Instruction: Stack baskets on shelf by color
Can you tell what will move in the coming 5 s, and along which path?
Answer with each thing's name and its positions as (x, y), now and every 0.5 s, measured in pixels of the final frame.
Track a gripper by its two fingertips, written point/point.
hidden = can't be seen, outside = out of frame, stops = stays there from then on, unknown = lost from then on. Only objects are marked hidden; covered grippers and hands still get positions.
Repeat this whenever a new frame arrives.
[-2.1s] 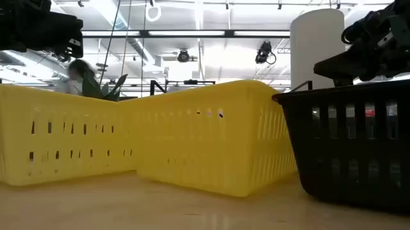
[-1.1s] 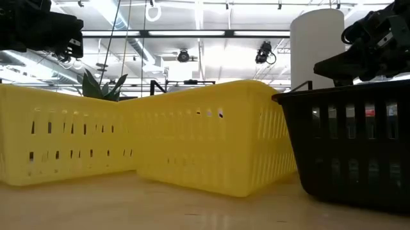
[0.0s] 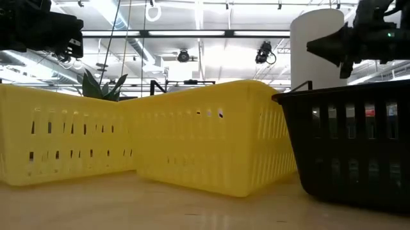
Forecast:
right gripper: (307, 45)/(308, 48) (298, 61)/(299, 64) (288, 76)/(291, 79) (269, 86)/(273, 89) (283, 90)/(287, 90) (353, 85)/(366, 82) (374, 95)/(389, 92) (380, 108)/(395, 107) (384, 125)/(397, 124) (388, 127)/(392, 127) (386, 112)/(389, 112)

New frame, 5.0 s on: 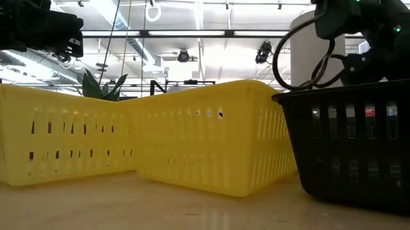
black plastic basket: hidden hidden (362, 72) (329, 70) (321, 81) (335, 97) (354, 107) (360, 126) (366, 139) stops
right gripper: (386, 112)/(389, 112) (372, 83)/(376, 83) (347, 62)/(351, 62) (318, 60)/(322, 60) (314, 71)/(318, 71) (326, 85)/(330, 85) (337, 95)/(341, 95) (337, 111)/(341, 111) (329, 102)/(334, 102) (328, 85)/(335, 85) (334, 76)/(343, 76)

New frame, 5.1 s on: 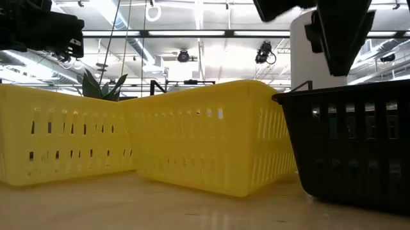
black plastic basket: (356, 146) (356, 146) (356, 146) (356, 146) (356, 146) (361, 136) (360, 93) (357, 44) (351, 28) (354, 34) (357, 42)
right gripper: (334, 75)/(345, 75) (353, 58)/(375, 56) (363, 70)/(387, 68) (382, 90)/(405, 87) (397, 116)/(408, 114) (402, 96)/(409, 94) outside outside outside outside outside

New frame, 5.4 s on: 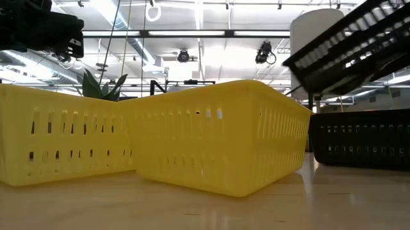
black plastic basket: (366, 139) (366, 140) (365, 140) (364, 141) (364, 141) (364, 141) (366, 140) (360, 130) (326, 93) (289, 96) (279, 110)
black plastic basket: (360, 49) (362, 71) (364, 94) (366, 117) (366, 124) (365, 132) (367, 134) (360, 125) (325, 88) (289, 92) (279, 107)
right gripper: outside outside outside (341, 32)/(345, 3) (346, 48)/(350, 20) (351, 63)/(355, 38) (353, 76)/(361, 55) (357, 80)/(365, 63) (359, 88)/(363, 88) (303, 97)/(307, 97) (284, 107)/(288, 107)

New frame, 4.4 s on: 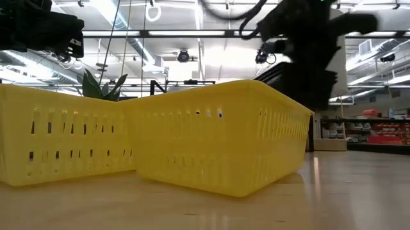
black plastic basket: (292, 93) (280, 107) (278, 119) hidden hidden hidden hidden hidden hidden hidden hidden
black plastic basket: (292, 89) (280, 104) (278, 116) hidden hidden hidden hidden hidden hidden hidden hidden
yellow plastic basket: (219, 136) (219, 136) (219, 136) (219, 136) (219, 136) (219, 136) (219, 136) (219, 136) (219, 129) (222, 118) (236, 131)
right gripper: (307, 96)/(311, 96) (286, 104)/(290, 104) (276, 113)/(281, 113) (271, 102)/(277, 102) (267, 91)/(272, 91) (238, 82)/(243, 83) (215, 78)/(219, 80) (201, 97)/(209, 99) (203, 112)/(211, 114) (221, 108)/(226, 108) (228, 114)/(233, 114)

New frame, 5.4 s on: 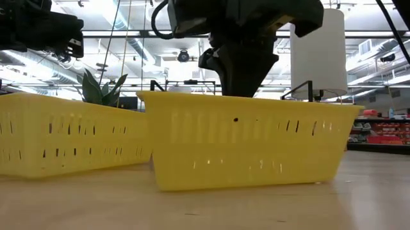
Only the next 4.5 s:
yellow plastic basket: (247, 141) (235, 132) (239, 121) (216, 58) (216, 58) (222, 59) (219, 77) (216, 95) (216, 100) (238, 116)
yellow plastic basket: hidden hidden hidden (208, 139) (208, 139) (208, 139) (210, 139) (211, 139) (212, 138) (237, 137)
right gripper: (233, 119)/(238, 119) (228, 101)/(233, 102) (235, 89)/(240, 89) (228, 43)/(233, 43) (227, 43)/(233, 43) (224, 43)/(228, 43) (220, 60)/(224, 60) (215, 76)/(219, 77) (214, 81)/(218, 81) (233, 94)/(237, 94)

